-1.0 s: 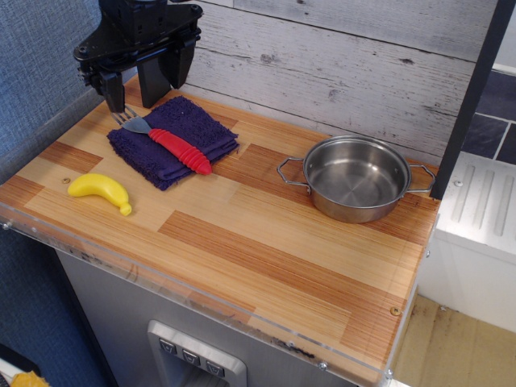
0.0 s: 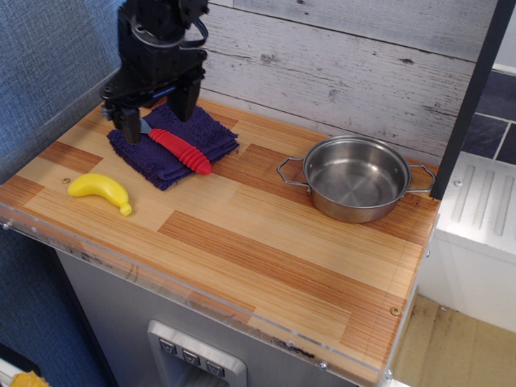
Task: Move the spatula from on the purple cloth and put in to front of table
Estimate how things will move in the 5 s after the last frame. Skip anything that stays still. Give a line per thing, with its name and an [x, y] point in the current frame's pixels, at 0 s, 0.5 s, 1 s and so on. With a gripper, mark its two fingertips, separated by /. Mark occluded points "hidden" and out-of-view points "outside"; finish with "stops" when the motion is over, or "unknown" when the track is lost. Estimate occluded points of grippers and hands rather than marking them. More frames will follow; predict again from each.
fork with red handle: [165, 142] [165, 142] [165, 142] [162, 143] [160, 146] [189, 122] [219, 98] [245, 146] [243, 191] [233, 225] [223, 254]
black robot gripper: [133, 143]/[183, 120] [150, 153]/[198, 133] [168, 164]/[213, 147] [172, 170]/[200, 157] [172, 173]/[195, 161] [205, 154]/[227, 141] [238, 135]/[258, 121] [272, 193]/[290, 175] [275, 242]/[292, 223] [267, 274]/[284, 253] [256, 295]/[271, 272]

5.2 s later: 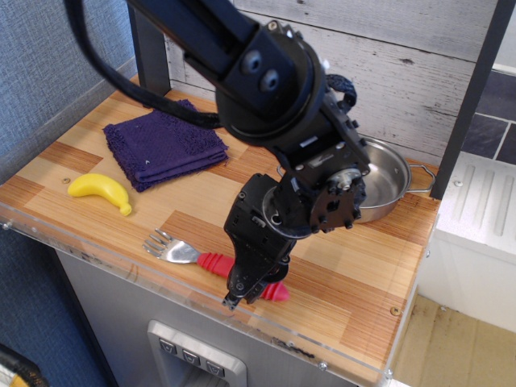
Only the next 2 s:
black robot gripper: [251, 302]/[265, 278] [248, 304]/[273, 261] [249, 288]/[280, 244] [250, 272]/[287, 226] [251, 256]/[294, 209]

